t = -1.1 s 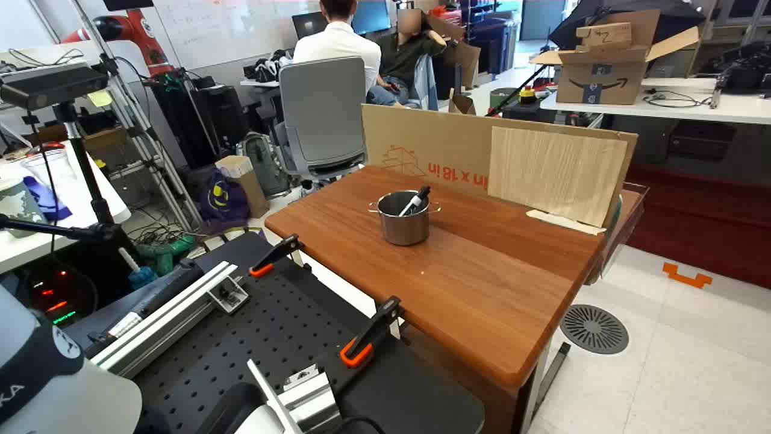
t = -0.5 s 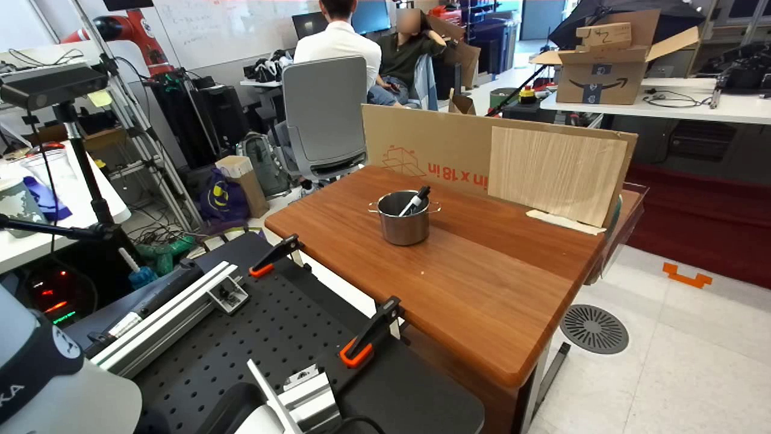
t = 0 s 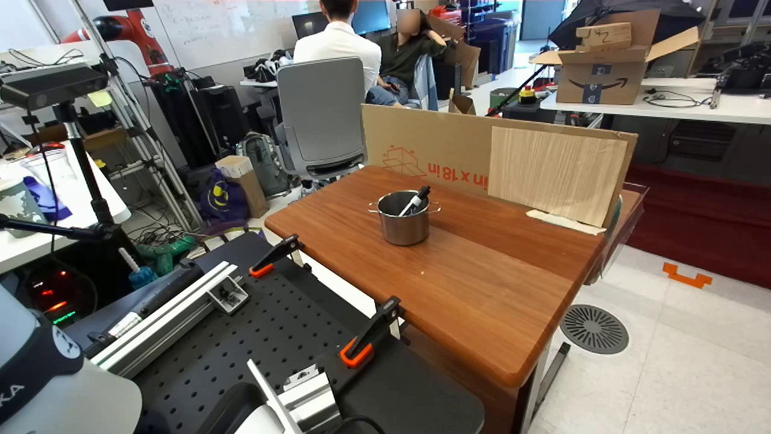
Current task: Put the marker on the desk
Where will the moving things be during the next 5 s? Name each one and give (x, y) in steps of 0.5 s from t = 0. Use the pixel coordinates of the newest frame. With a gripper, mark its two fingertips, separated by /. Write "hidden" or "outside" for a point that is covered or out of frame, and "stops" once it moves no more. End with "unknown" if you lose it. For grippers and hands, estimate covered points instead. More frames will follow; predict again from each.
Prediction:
black and white marker: (408, 207) (408, 207) (408, 207) (408, 207) (408, 207) (408, 207) (408, 207) (409, 207) (410, 203) (411, 187) (392, 167)
gripper: outside outside (397, 57)/(342, 69) (412, 113)/(371, 106) (422, 153)/(390, 140) (429, 175)/(402, 159) (433, 193)/(409, 177) (431, 199)/(422, 192) (430, 196)/(425, 193) (435, 176)/(429, 173) (419, 138)/(413, 136)

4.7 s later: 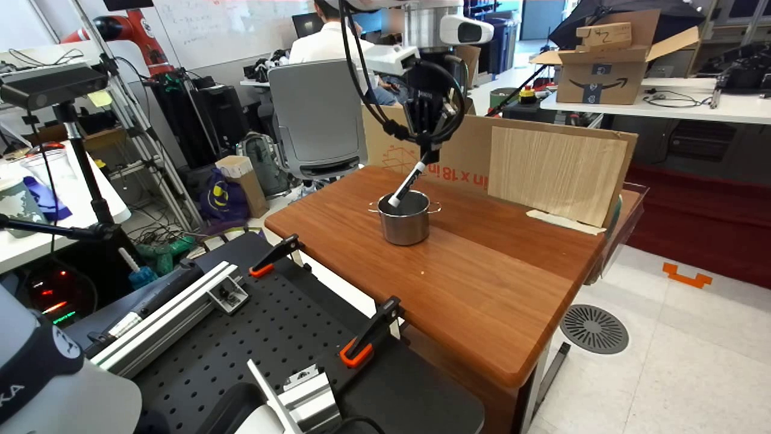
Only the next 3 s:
black and white marker: (411, 178) (383, 161) (368, 174) (355, 189) (344, 203) stops
gripper: (434, 163)/(428, 160) (404, 141)/(398, 139) (366, 171)/(361, 169) (357, 192)/(351, 191) (362, 190)/(357, 189) (370, 195)/(364, 194) (384, 192)/(364, 189)

